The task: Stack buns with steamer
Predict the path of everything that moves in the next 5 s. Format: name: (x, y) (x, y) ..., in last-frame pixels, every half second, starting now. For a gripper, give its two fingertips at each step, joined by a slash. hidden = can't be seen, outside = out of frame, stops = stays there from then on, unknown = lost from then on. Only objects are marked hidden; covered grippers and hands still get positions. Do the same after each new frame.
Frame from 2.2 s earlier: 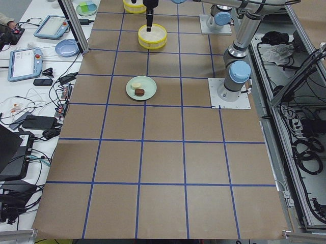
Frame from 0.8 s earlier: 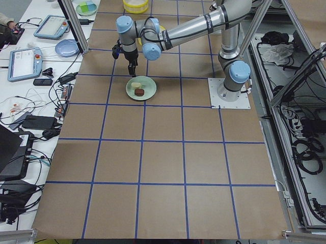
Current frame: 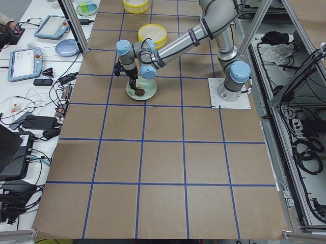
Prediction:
pale yellow bun: (136, 85) (136, 85) (136, 84) (136, 82) (136, 78) (138, 71) (145, 54) (152, 36) stops
yellow steamer tier: (135, 5) (135, 5) (135, 5) (138, 4) (143, 2) (146, 0) hidden hidden hidden (145, 0) (143, 4)
left gripper: (134, 89)/(135, 84) (135, 88)/(135, 84) (135, 87)/(136, 83) (135, 84)/(136, 80) (135, 79)/(136, 76) (137, 72)/(138, 69) (144, 54)/(145, 51) (152, 36)/(152, 34) (153, 36)/(153, 33) stops

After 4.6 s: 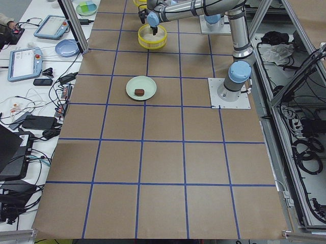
brown bun: (140, 92) (140, 92) (140, 92) (140, 92) (140, 92) (140, 92) (140, 92) (139, 91) (138, 88) (142, 65) (148, 41)
yellow steamer tier: (145, 0) (143, 4) hidden hidden (151, 26) (151, 27) (152, 28) stops
left gripper: (154, 36)/(155, 33) (152, 35)/(152, 32) (144, 44)/(144, 41) (141, 60)/(141, 56) (139, 76)/(139, 72) (138, 87)/(138, 83) (138, 94)/(139, 89) (138, 94)/(139, 90) (137, 90)/(137, 86) (142, 66)/(142, 63) (148, 42)/(148, 39)

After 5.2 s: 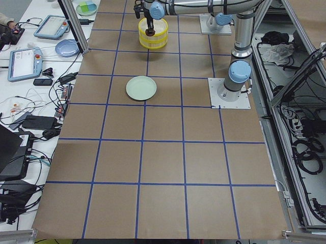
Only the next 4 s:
left gripper: (151, 34)/(151, 30) (152, 33)/(152, 30) (154, 32)/(154, 29) (154, 32)/(155, 29) (152, 30)/(152, 27) (149, 30)/(150, 27) (147, 30)/(148, 27) stops

